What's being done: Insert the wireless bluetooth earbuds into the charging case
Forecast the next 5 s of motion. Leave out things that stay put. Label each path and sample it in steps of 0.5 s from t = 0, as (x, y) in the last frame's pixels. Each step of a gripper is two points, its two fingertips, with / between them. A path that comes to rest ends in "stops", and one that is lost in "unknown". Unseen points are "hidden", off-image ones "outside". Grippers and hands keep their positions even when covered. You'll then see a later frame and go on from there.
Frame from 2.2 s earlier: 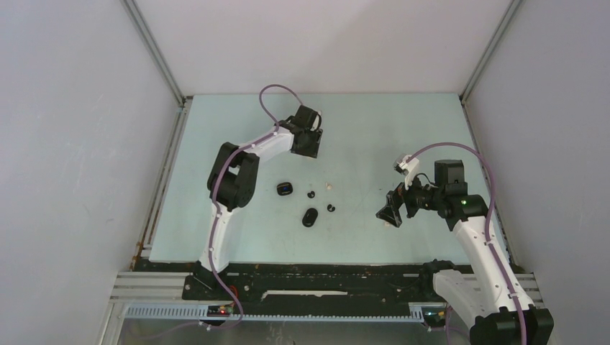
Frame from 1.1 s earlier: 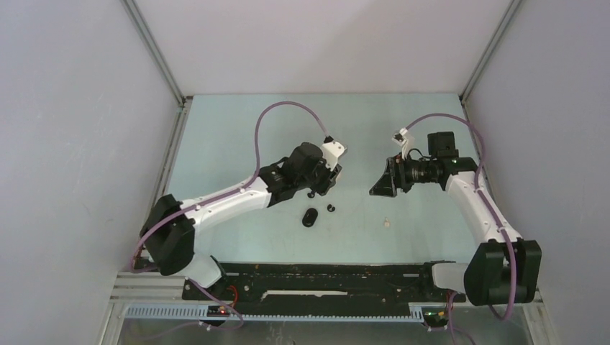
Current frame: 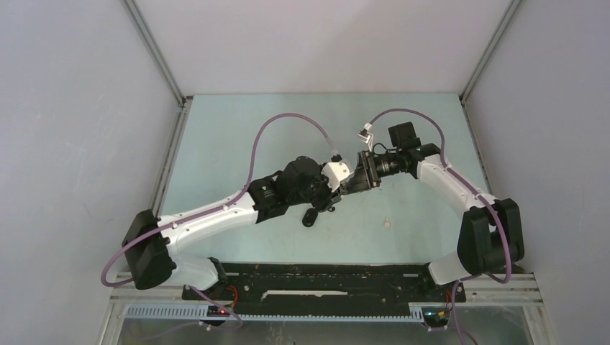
pale pink charging case: hidden hidden (356, 184) (356, 185) (358, 185) (358, 187) (355, 205) (350, 214) (347, 218) stops
robot's left gripper: (334, 189)/(340, 199) (333, 190)/(339, 200) (317, 184)/(333, 192) (339, 180)/(343, 182) (353, 183)/(354, 184) (359, 189)/(360, 190) (353, 208)/(354, 210) (349, 218)/(350, 221) (348, 218)/(349, 222) (345, 217)/(347, 222) (344, 221)/(346, 228)
robot's right gripper: (343, 192)/(346, 191) (342, 193)/(343, 192) (361, 188)/(361, 186) (361, 190)/(361, 187) (361, 188)/(361, 186) (361, 190)/(361, 186) (368, 196)/(370, 182) (360, 215)/(359, 201) (351, 221)/(349, 208) (347, 219)/(346, 214) (348, 219)/(348, 214)

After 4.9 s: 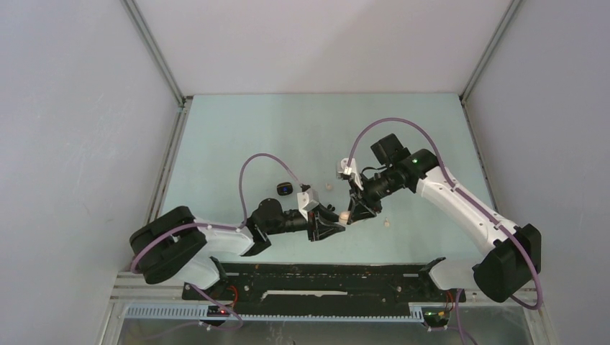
pale pink charging case: (344, 218) (344, 218) (344, 218) (346, 217) (346, 216) (340, 213) (334, 217) (327, 222) stops
robot's left gripper: (343, 220)/(345, 228) (346, 223)/(347, 230) (349, 223)/(350, 227) (349, 222)/(350, 226) (348, 223)/(348, 227) (340, 221)/(341, 225) (333, 225)/(335, 228) (327, 229)/(328, 233) stops
robot's right gripper: (348, 219)/(348, 214) (348, 220)/(348, 214) (348, 221)/(347, 215) (347, 219)/(347, 210) (356, 193)/(356, 186) (375, 191)/(380, 184) (385, 203)/(392, 197) (383, 217)/(391, 209) (385, 224)/(393, 213) (399, 213)/(408, 204) (389, 216)/(398, 208)

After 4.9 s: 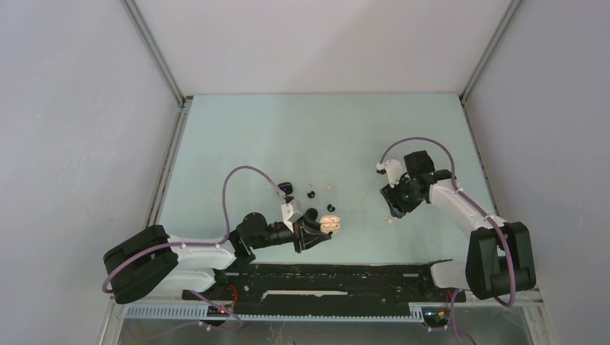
pale pink charging case: (330, 224) (330, 226) (331, 228) (334, 228) (334, 230) (335, 231) (339, 226) (344, 222) (338, 210) (325, 197) (324, 195)
robot's left gripper: (330, 231)/(331, 235) (330, 233)/(331, 237) (330, 235)/(331, 239) (333, 235)/(334, 239) (333, 237)/(334, 241) (334, 238)/(335, 242) (334, 239)/(335, 243) (340, 233)/(341, 237) (336, 213)/(338, 217) (327, 203)/(330, 207) (326, 201)/(329, 205)
robot's right gripper: (392, 214)/(401, 206) (388, 223)/(396, 214) (396, 216)/(405, 209) (392, 214)/(397, 210) (391, 218)/(395, 215) (390, 218)/(394, 215) (391, 217)/(393, 215) (391, 192)/(392, 190) (366, 177)/(367, 173) (337, 188)/(337, 185) (323, 198)/(323, 195)

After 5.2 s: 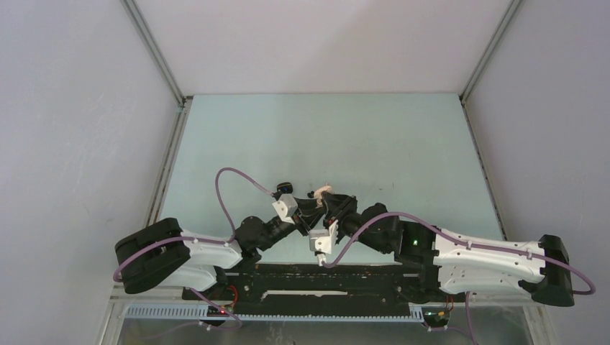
pale pink charging case: (323, 194) (323, 194) (323, 195) (323, 195) (323, 196) (322, 197) (323, 199) (330, 205) (331, 207) (332, 209) hidden
robot's left gripper: (327, 201)/(330, 205) (327, 202)/(330, 206) (327, 202)/(330, 206) (326, 203)/(329, 207) (326, 205)/(329, 209) (325, 205)/(328, 208) (326, 205)/(328, 209) (332, 213)/(334, 217) (334, 216)/(336, 220) stops
robot's right gripper: (321, 197)/(321, 194) (321, 196)/(321, 193) (323, 194)/(323, 191) (321, 199)/(321, 197) (321, 207)/(319, 199) (325, 214)/(319, 194) (343, 199)/(342, 185) (343, 217)/(340, 206) (340, 220)/(335, 209) (340, 222)/(336, 213) (336, 219)/(334, 213)

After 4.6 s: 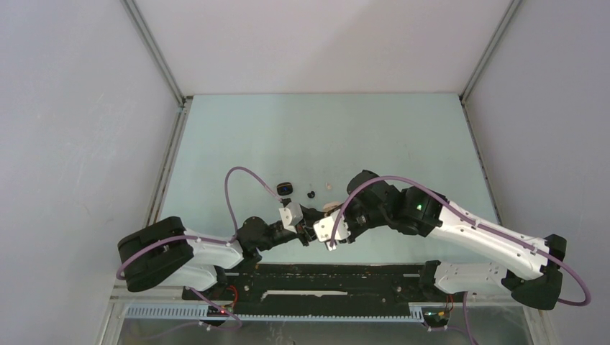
robot's right gripper: (339, 222)/(335, 213) (336, 218)/(334, 213) (340, 219)/(338, 215) (341, 224)/(340, 220) (337, 223)/(336, 219) (337, 224)/(335, 220) (337, 224)/(336, 221) (337, 225)/(335, 221) (337, 228)/(333, 217) (343, 215)/(339, 201) (354, 229)/(347, 209)

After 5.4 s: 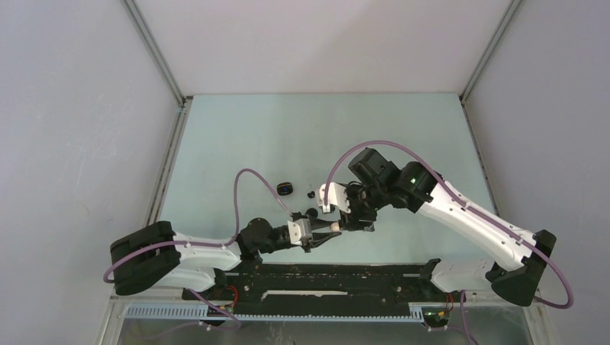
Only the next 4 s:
pale pink charging case: (339, 225) (340, 221) (339, 215) (319, 198) stops
pale pink earbud: hidden hidden (341, 218) (322, 200) stops
robot's left gripper: (340, 227)/(342, 232) (341, 229)/(342, 234) (338, 220)/(339, 224) (314, 199)/(316, 202) (313, 200)/(316, 204) stops
robot's right gripper: (349, 228)/(345, 207) (348, 221)/(346, 200) (356, 191)/(358, 170) (355, 172)/(359, 164) (334, 170)/(342, 164) (327, 170)/(335, 163) (326, 178)/(333, 170) (329, 182)/(336, 173) (334, 183)/(342, 175)

